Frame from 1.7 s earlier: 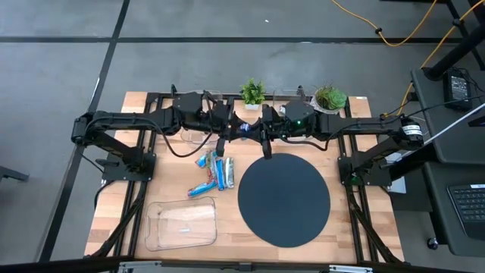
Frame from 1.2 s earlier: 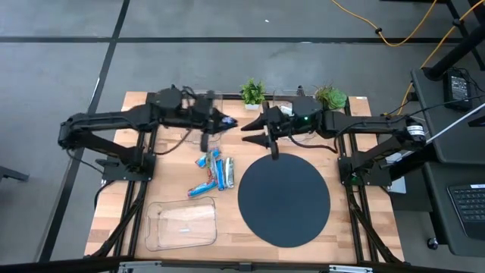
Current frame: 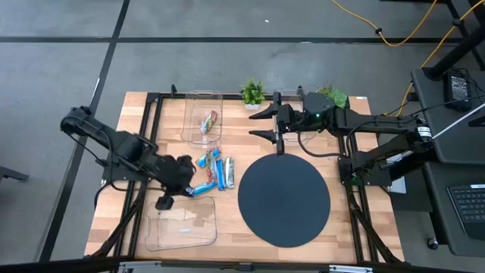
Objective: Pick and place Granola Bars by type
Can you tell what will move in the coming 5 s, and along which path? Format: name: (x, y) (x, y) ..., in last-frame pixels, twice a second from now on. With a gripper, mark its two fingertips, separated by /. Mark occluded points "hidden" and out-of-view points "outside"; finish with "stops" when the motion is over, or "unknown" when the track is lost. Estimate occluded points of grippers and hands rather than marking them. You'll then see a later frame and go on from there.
silver and dark blue granola bar: (184, 188) hidden hidden hidden hidden (197, 229) stops
robot's left gripper: (192, 195)/(192, 196) (189, 217)/(189, 218) (197, 223)/(196, 225) (207, 222)/(207, 230) (219, 216)/(222, 226) (226, 188)/(230, 197) (221, 164)/(227, 170) (219, 167)/(227, 175) (217, 173)/(225, 180) (219, 179)/(221, 181) (230, 177)/(230, 178)
robot's right gripper: (249, 132)/(249, 119) (249, 131)/(249, 118) (250, 133)/(249, 119) (252, 138)/(251, 124) (256, 140)/(253, 127) (262, 141)/(259, 128) (263, 136)/(260, 124) stops

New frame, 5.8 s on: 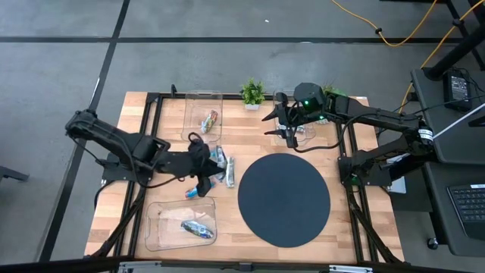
silver and blue granola bar: (220, 163) (198, 164) (181, 186) hidden hidden hidden hidden hidden (175, 229) stops
robot's left gripper: (223, 167)/(223, 168) (204, 166)/(205, 167) (181, 195)/(181, 195) (171, 218)/(171, 219) (179, 232)/(179, 233) (178, 233)/(178, 234) (176, 233)/(176, 237) (173, 229)/(175, 237) (188, 212)/(191, 218) (208, 181)/(213, 186) (208, 168)/(213, 173)

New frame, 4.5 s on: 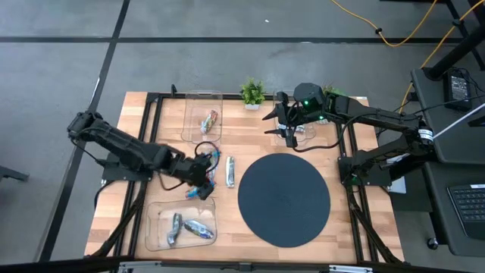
multicolored granola bar: (209, 167) hidden hidden hidden hidden (206, 147) (200, 139) hidden hidden hidden hidden
robot's left gripper: (208, 181)/(213, 186) (208, 168)/(213, 173) (205, 165)/(211, 175) (206, 172)/(210, 176) (206, 177)/(207, 178) (206, 149)/(207, 149) (204, 140)/(204, 140) (202, 110)/(202, 110) (197, 114)/(197, 114) (198, 129)/(199, 129) (200, 127)/(201, 128)

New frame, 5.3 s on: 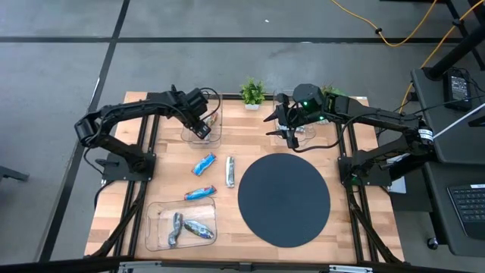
bright blue granola bar: (204, 164) (204, 164) (204, 164) (204, 164) (204, 164) (204, 164) (204, 164) (206, 167) (218, 165) (222, 145) (204, 120)
robot's left gripper: (199, 127)/(202, 129) (205, 135)/(208, 138) (202, 151)/(204, 155) (189, 163)/(193, 166) (193, 168)/(198, 173) (194, 167)/(202, 174) (194, 168)/(202, 173) (201, 174)/(202, 175) (220, 178)/(220, 178) (226, 161)/(226, 161) (200, 130)/(200, 130)

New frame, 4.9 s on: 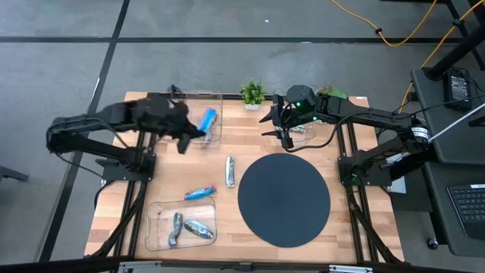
bright blue granola bar: (205, 123) (197, 106) (200, 107) (201, 118) (207, 125) (210, 130) stops
robot's left gripper: (205, 134)/(205, 134) (198, 116)/(198, 116) (196, 114)/(196, 114) (198, 124)/(199, 124) (203, 128)/(205, 130) (199, 127)/(203, 130) (190, 115)/(193, 119) (171, 105)/(175, 109) (171, 105)/(175, 109) (172, 105)/(175, 109) (175, 105)/(178, 109)
robot's right gripper: (262, 135)/(260, 123) (261, 134)/(259, 122) (261, 134)/(259, 122) (262, 135)/(260, 123) (261, 136)/(259, 124) (254, 137)/(252, 126) (248, 146)/(241, 131) (253, 162)/(240, 154) (234, 164)/(221, 156) (239, 171)/(227, 166) (237, 172)/(230, 169)

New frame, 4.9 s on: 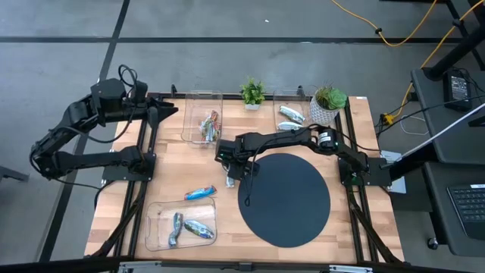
silver and green granola bar: (230, 172) (230, 172) (226, 159) (229, 139) (246, 116) (271, 91) (288, 89) (291, 99) (294, 105) (294, 109) (293, 112)
robot's right gripper: (238, 173)/(228, 169) (232, 171)/(231, 170) (232, 159)/(232, 158) (233, 139)/(233, 139) (249, 122)/(249, 122) (280, 87)/(280, 87) (295, 92)/(295, 92) (302, 103)/(302, 103) (300, 106)/(300, 106) (294, 111)/(294, 111) (296, 116)/(296, 116)

